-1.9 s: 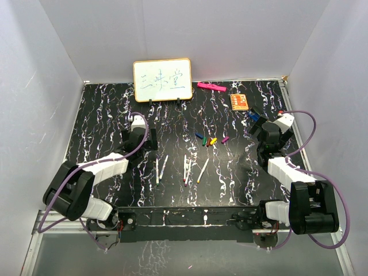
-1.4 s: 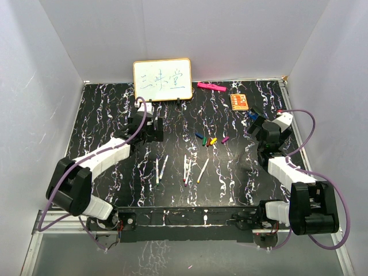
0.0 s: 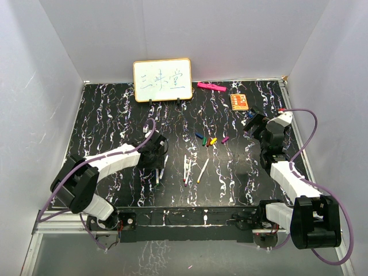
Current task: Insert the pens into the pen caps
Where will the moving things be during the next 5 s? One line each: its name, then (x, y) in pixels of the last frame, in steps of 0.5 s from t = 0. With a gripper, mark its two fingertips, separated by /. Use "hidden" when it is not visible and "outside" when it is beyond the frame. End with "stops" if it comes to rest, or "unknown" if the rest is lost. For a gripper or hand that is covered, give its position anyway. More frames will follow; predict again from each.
white pen with green tip: (157, 172) (154, 173) (149, 173) stops
left gripper: (147, 168)/(162, 168) (144, 171)/(158, 172) (142, 173)/(156, 174) (140, 173)/(154, 173) (140, 172)/(153, 172) stops
right gripper: (244, 129)/(260, 140) (243, 129)/(259, 140) (243, 129)/(259, 140) (243, 130)/(258, 141) (237, 132)/(252, 141) (231, 134)/(244, 140) (226, 135)/(239, 140) (211, 140)/(222, 143) (202, 144)/(212, 145) (199, 145)/(208, 146) (199, 144)/(206, 145)

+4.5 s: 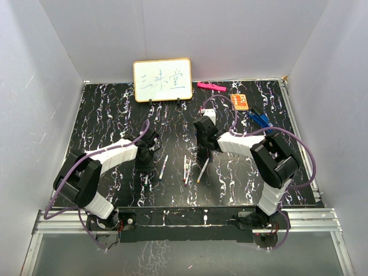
white pen with green tip: (147, 174) (147, 174) (147, 174) (147, 174) (147, 173) (152, 163) (164, 142) (180, 138) (190, 140) (197, 142) (199, 143)
left gripper: (141, 170)/(152, 171) (141, 170)/(151, 171) (143, 170)/(151, 171) (144, 170)/(150, 171) (146, 170)/(150, 170) (150, 162)/(153, 162) (163, 146)/(165, 142) (179, 142)/(181, 140) (190, 145)/(192, 143) (197, 147)/(199, 145) (199, 148)/(200, 146)
right gripper: (199, 145)/(208, 146) (199, 144)/(206, 145) (200, 144)/(206, 144) (201, 143)/(206, 144) (201, 142)/(205, 142) (199, 131)/(203, 132) (202, 122)/(205, 121) (201, 120)/(204, 119) stops

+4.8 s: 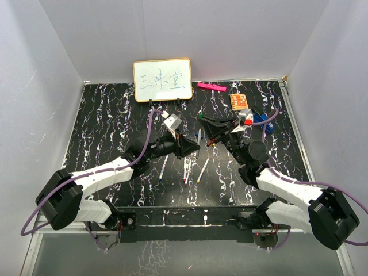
white pen with green tip: (198, 143) (199, 142) (199, 142) (199, 141) (199, 139) (198, 139) (196, 138) (191, 138) (178, 134) (160, 126) (152, 135)
green pen cap: (200, 118) (200, 120) (201, 121) (200, 121) (199, 122) (198, 122) (196, 122) (191, 122) (177, 120) hidden hidden
left gripper: (198, 148)/(200, 146) (199, 148)/(200, 145) (199, 147)/(201, 145) (199, 145)/(201, 143) (199, 143)/(201, 141) (198, 142)/(200, 140) (196, 142)/(198, 139) (191, 141)/(193, 139) (177, 137)/(179, 135) (158, 129)/(162, 129) (151, 133)/(155, 133)
right gripper: (198, 120)/(201, 118) (199, 121)/(202, 120) (199, 122)/(202, 121) (198, 123)/(201, 121) (197, 125)/(200, 122) (196, 124)/(199, 122) (194, 125)/(197, 122) (195, 127)/(197, 121) (203, 131)/(201, 115) (206, 136)/(207, 120) (205, 137)/(209, 123)

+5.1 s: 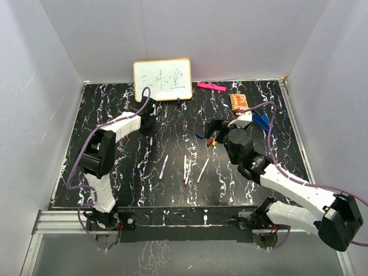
white pen with blue tip: (163, 167) (163, 167) (163, 167) (163, 167) (163, 167) (163, 167) (163, 167) (164, 167) (164, 165) (167, 157) (170, 153)
left gripper: (149, 135)/(154, 135) (146, 135)/(155, 135) (142, 132)/(154, 132) (153, 152)/(167, 153) (154, 159)/(167, 161) (154, 166)/(167, 167) (158, 167)/(167, 168) (161, 166)/(166, 167) (162, 163)/(166, 164) (165, 156)/(169, 157) (169, 154)/(172, 153)
right gripper: (205, 137)/(209, 123) (203, 139)/(207, 125) (205, 137)/(209, 123) (210, 133)/(220, 137) (210, 133)/(221, 138) (210, 133)/(221, 138) (210, 134)/(221, 140) (210, 135)/(221, 140) (206, 129)/(218, 133) (201, 130)/(213, 132) (199, 138)/(208, 137)

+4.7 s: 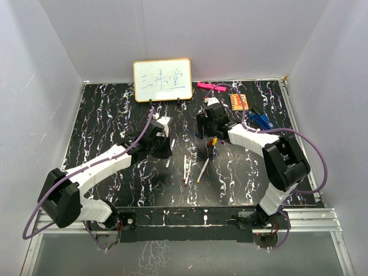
white pen with blue tip: (170, 153) (171, 152) (171, 152) (171, 151) (170, 150) (169, 150) (169, 150) (169, 149) (178, 146) (191, 146) (198, 143)
blue pen cap: (199, 136) hidden hidden hidden hidden hidden hidden hidden hidden (202, 115) (206, 115)
left gripper: (169, 155)/(172, 153) (170, 154)/(172, 152) (170, 154)/(173, 152) (170, 153)/(173, 151) (169, 153)/(172, 150) (168, 152)/(171, 150) (168, 152)/(170, 150) (169, 151)/(171, 149) (177, 149)/(179, 147) (190, 149)/(193, 146) (198, 146)/(200, 144)
right gripper: (200, 138)/(209, 137) (198, 138)/(207, 137) (197, 139)/(205, 137) (196, 138)/(203, 137) (196, 137)/(201, 136) (195, 135)/(200, 134) (194, 133)/(198, 133) (195, 132)/(199, 132) (197, 125)/(200, 124) (201, 117)/(204, 115) (205, 117)/(207, 115)

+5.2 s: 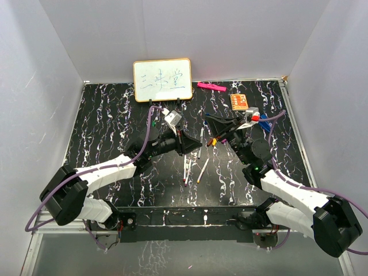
white pen with blue tip: (201, 143) (201, 142) (202, 142) (202, 142) (202, 141) (202, 140) (201, 140) (195, 123) (190, 116) (189, 119) (192, 131)
blue pen cap: (206, 117) (206, 117) (206, 118) (205, 119) (204, 121) (203, 123) (201, 125) (192, 109) (186, 102) (185, 105) (192, 116)
left gripper: (201, 145)/(202, 144) (201, 145)/(204, 143) (202, 144)/(204, 142) (202, 144)/(204, 142) (202, 143)/(204, 141) (202, 142)/(204, 140) (201, 142)/(202, 140) (195, 125)/(197, 123) (190, 118)/(192, 116) (189, 121)/(191, 119) (192, 133)/(194, 130)
right gripper: (205, 118)/(208, 116) (205, 119)/(207, 117) (205, 119)/(207, 117) (204, 120)/(206, 117) (203, 121)/(205, 119) (202, 124)/(204, 122) (199, 126)/(202, 123) (196, 139)/(199, 136) (201, 149)/(198, 139) (203, 146)/(198, 132) (194, 125)/(202, 116)

